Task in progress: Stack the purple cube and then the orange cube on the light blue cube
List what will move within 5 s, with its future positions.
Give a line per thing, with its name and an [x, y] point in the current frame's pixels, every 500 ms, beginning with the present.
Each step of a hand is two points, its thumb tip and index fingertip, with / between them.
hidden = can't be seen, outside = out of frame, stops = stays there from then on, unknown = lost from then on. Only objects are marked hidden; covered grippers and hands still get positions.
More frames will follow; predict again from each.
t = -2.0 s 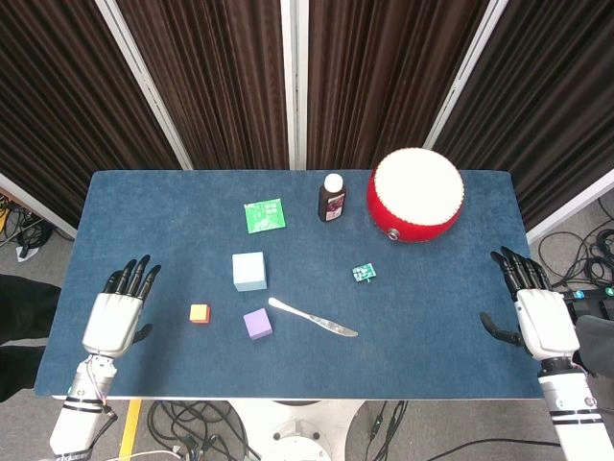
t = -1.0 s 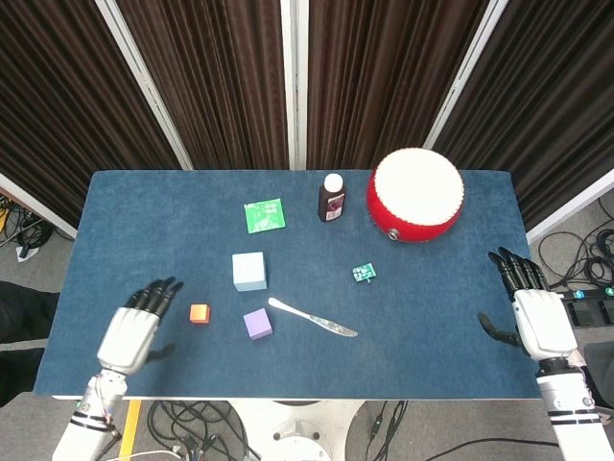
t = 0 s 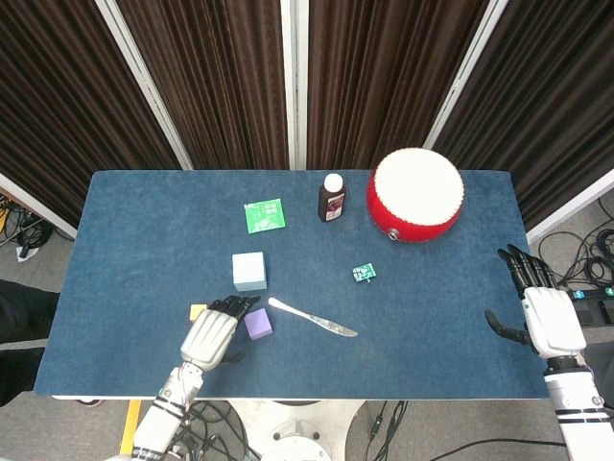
purple cube: [257, 324] [257, 324] [257, 324] [257, 323] [257, 323] [243, 313] [244, 295] [243, 271] [250, 268] stops
left robot hand: [244, 354]/[260, 297] [249, 348]/[261, 298] [254, 344]/[265, 299] [256, 341]/[267, 301] [257, 337]/[265, 303] [242, 329]/[249, 294] [239, 310]/[255, 279] [237, 286]/[254, 256] [244, 280]/[264, 255] stops
right robot hand: [487, 311]/[499, 251] [490, 308]/[503, 247] [492, 306]/[507, 244] [494, 303]/[510, 242] [494, 303]/[510, 242] [492, 304]/[508, 243] [486, 306]/[499, 246] [485, 304]/[496, 245] stops
human hand: outside outside outside outside outside [10, 264]/[14, 264] [10, 300]/[14, 303] [11, 277]/[19, 286] [11, 279]/[17, 285] [13, 285]/[19, 291] [7, 287]/[13, 287]

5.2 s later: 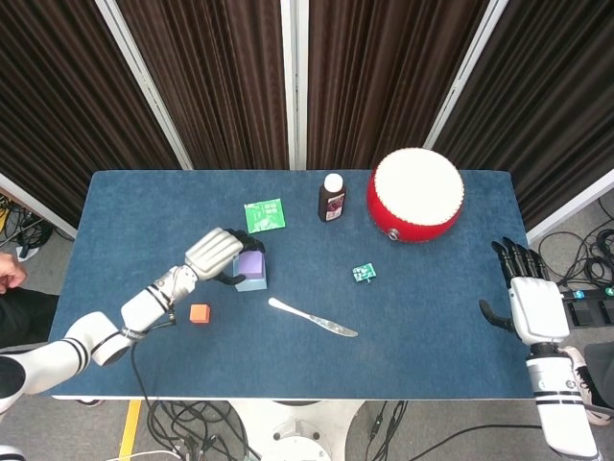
left robot hand: [245, 277]/[264, 252] [242, 278]/[261, 251] [243, 281]/[265, 248] [224, 284]/[248, 232] [185, 319]/[202, 259] [193, 325]/[214, 277] [194, 330]/[213, 284] [198, 331]/[215, 288] [202, 328]/[217, 289] [204, 326]/[218, 290] [204, 323]/[216, 291]
human hand: [5, 287]/[11, 286] [6, 283]/[11, 288] [10, 291]/[14, 293] [16, 295]/[19, 294] [10, 292]/[15, 290] stops

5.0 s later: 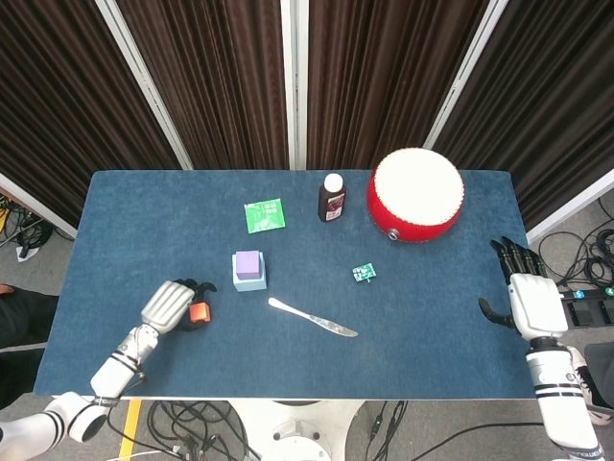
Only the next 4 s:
orange cube: [200, 313] [186, 284] [203, 259] [234, 255] [248, 256] stops
left robot hand: [204, 323]/[216, 291] [191, 294]/[204, 260] [207, 270]/[223, 237] [238, 266]/[258, 235] [252, 267]/[273, 236] [250, 268]/[271, 239] [250, 269]/[270, 239] [228, 270]/[248, 232] [200, 271]/[222, 224]

